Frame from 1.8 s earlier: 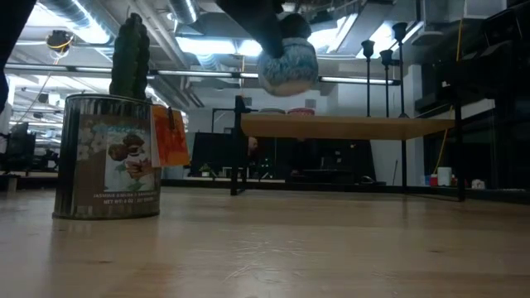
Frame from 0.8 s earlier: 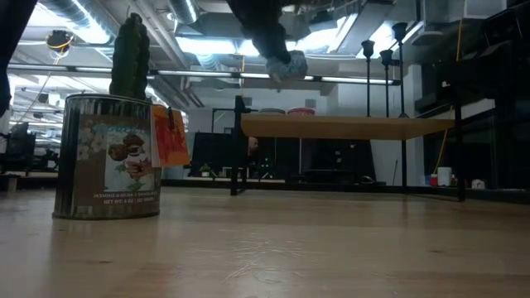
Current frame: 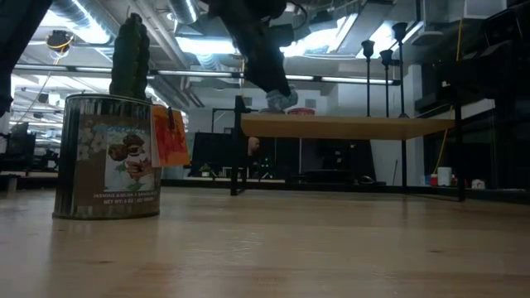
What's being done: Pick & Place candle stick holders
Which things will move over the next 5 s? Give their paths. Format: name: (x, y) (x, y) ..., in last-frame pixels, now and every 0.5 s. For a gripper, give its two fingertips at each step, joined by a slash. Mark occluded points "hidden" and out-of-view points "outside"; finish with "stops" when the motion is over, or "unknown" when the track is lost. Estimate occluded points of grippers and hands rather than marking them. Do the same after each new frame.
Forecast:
blue patterned candle tin: (282, 99) (281, 99) (284, 102) (288, 108) stops
robot's left gripper: (280, 100)/(287, 96) (280, 101)/(287, 98) (283, 99)/(290, 96) (282, 99)/(290, 96) (285, 88)/(294, 88) (299, 80)/(303, 80) (295, 100)/(295, 100) (289, 106)/(289, 106) (300, 86)/(300, 86) (237, 65)/(237, 65) (124, 36)/(123, 36)

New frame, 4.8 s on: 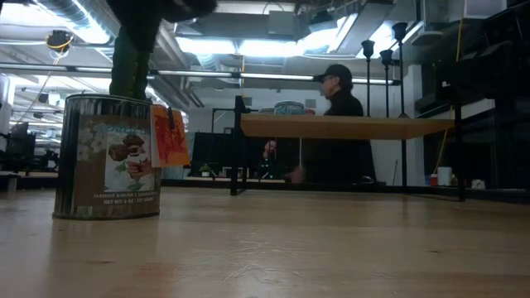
candle can with brown floral label: (108, 156) (108, 156) (108, 156) (108, 156) (113, 158) (155, 161) (220, 164) (304, 158) (316, 168) (329, 165) (329, 167)
robot's left gripper: (146, 53)/(146, 53) (103, 42)/(99, 40) (112, 69)/(89, 56) (128, 90)/(101, 83) (136, 115)/(111, 115) (143, 117)/(135, 118) (202, 119)/(202, 119) (286, 121)/(286, 121) (307, 145)/(307, 145) (320, 145)/(319, 147) (318, 129)/(318, 129)

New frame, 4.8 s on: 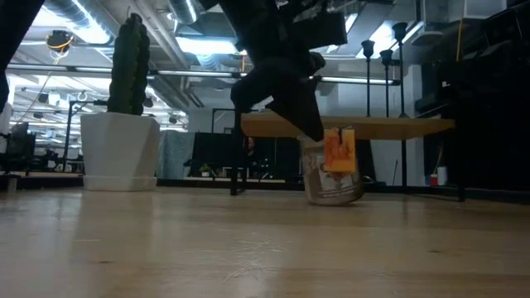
candle can with brown floral label: (330, 168) (328, 166) (326, 168) (323, 169) (325, 162) (342, 121) (356, 84) (353, 67) (339, 78) (335, 90) (335, 98)
robot's left gripper: (321, 138)/(321, 139) (321, 124)/(320, 125) (322, 123)/(318, 127) (317, 145)/(314, 150) (315, 147)/(315, 147) (338, 115)/(338, 115) (350, 56)/(350, 56) (350, 38)/(350, 38) (330, 61)/(330, 61) (338, 57)/(338, 57) (335, 78)/(335, 78)

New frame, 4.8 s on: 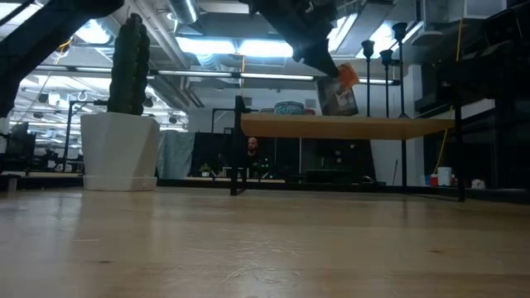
robot's left gripper: (337, 75)/(337, 75) (334, 80)/(334, 80) (334, 80)/(334, 81) (336, 77)/(337, 77) (335, 77)/(336, 78) (326, 85)/(326, 85) (329, 83)/(329, 83) (323, 50)/(323, 50) outside outside outside

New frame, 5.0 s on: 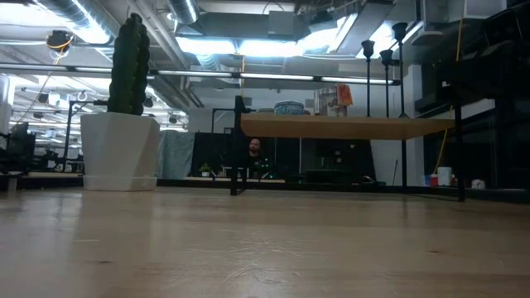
candle can with orange label: hidden hidden hidden hidden (59, 155) (179, 154) (268, 138) (338, 114) (379, 77) (375, 49) (340, 70)
robot's left gripper: outside outside outside outside (15, 112)/(14, 112) (145, 134)/(145, 134) (241, 108)/(241, 108) (309, 78)/(309, 78) (345, 54)/(345, 53) (360, 6)/(360, 6) (330, 50)/(330, 50)

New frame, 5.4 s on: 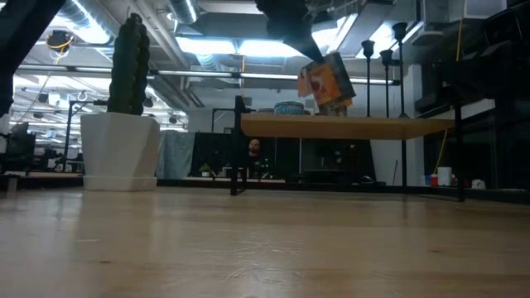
candle can with orange label: (329, 80) (333, 89) (323, 94) (322, 94) (324, 95) (337, 96) stops
robot's left gripper: (322, 60)/(322, 60) (327, 71)/(327, 71) (334, 62)/(334, 63) (311, 65)/(311, 67) (292, 95)/(292, 95) (316, 89)/(316, 89) (300, 65)/(300, 65) (260, 56)/(260, 56) (174, 72)/(174, 72) (143, 76)/(143, 76) (144, 84)/(143, 84)

